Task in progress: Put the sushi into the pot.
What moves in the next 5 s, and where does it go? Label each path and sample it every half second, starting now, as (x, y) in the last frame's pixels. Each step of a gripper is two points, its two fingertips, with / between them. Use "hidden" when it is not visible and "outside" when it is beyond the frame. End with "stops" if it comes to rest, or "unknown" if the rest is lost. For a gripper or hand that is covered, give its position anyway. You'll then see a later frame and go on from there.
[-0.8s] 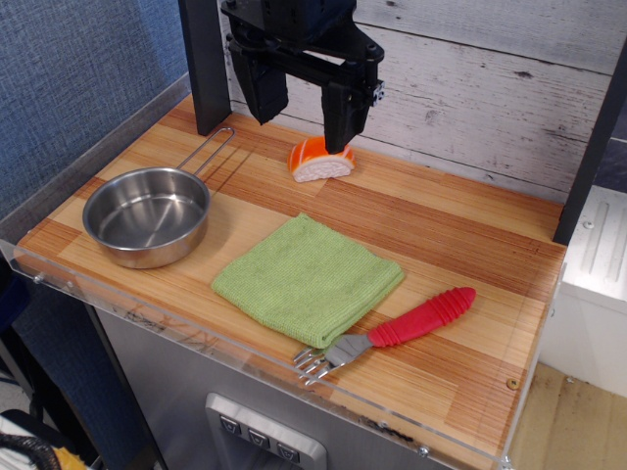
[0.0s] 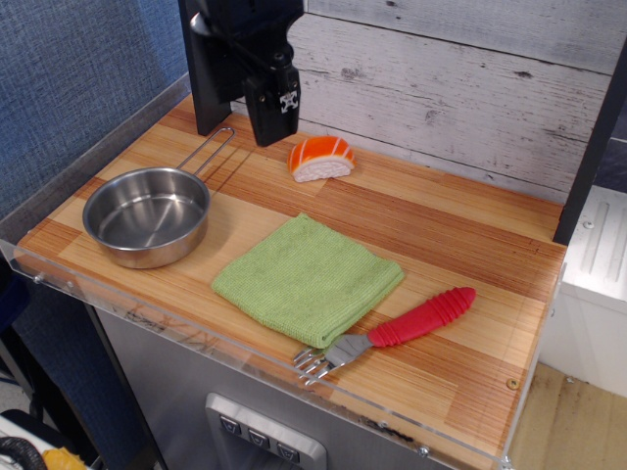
salmon sushi piece: (321, 160) (321, 160) (321, 160) (321, 160) (321, 160) (320, 146) (318, 132) (305, 117) (250, 96) (184, 86) (138, 119)
black robot gripper: (268, 144)/(227, 101) (263, 117)/(250, 76) (272, 123)/(266, 84) (298, 152)/(293, 112) (321, 171)/(316, 135) (322, 161)/(316, 130) (322, 151)/(316, 124) (311, 139)/(304, 115) (257, 117)/(249, 94) (192, 109)/(185, 86) (146, 142)/(140, 118)

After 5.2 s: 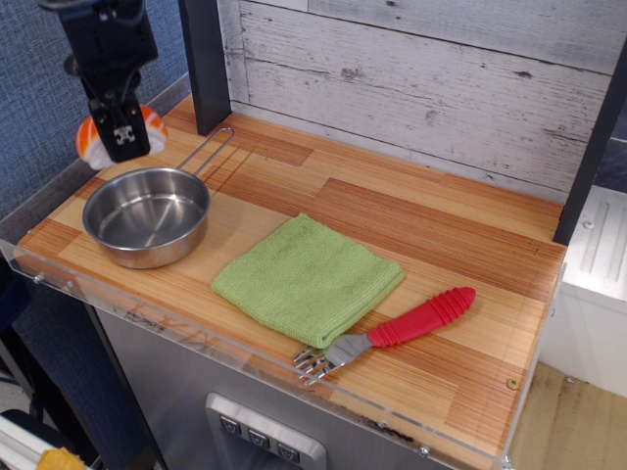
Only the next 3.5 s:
salmon sushi piece: (122, 136) (120, 175) (134, 199) (146, 220) (151, 225) (155, 226) (164, 223) (171, 220)
black robot gripper: (130, 159)/(124, 134) (129, 196)/(123, 171) (142, 220)/(136, 195) (154, 240)/(148, 214) (162, 241)/(153, 211) (169, 228)/(158, 193) (175, 179)/(168, 142) (180, 139)/(176, 101)

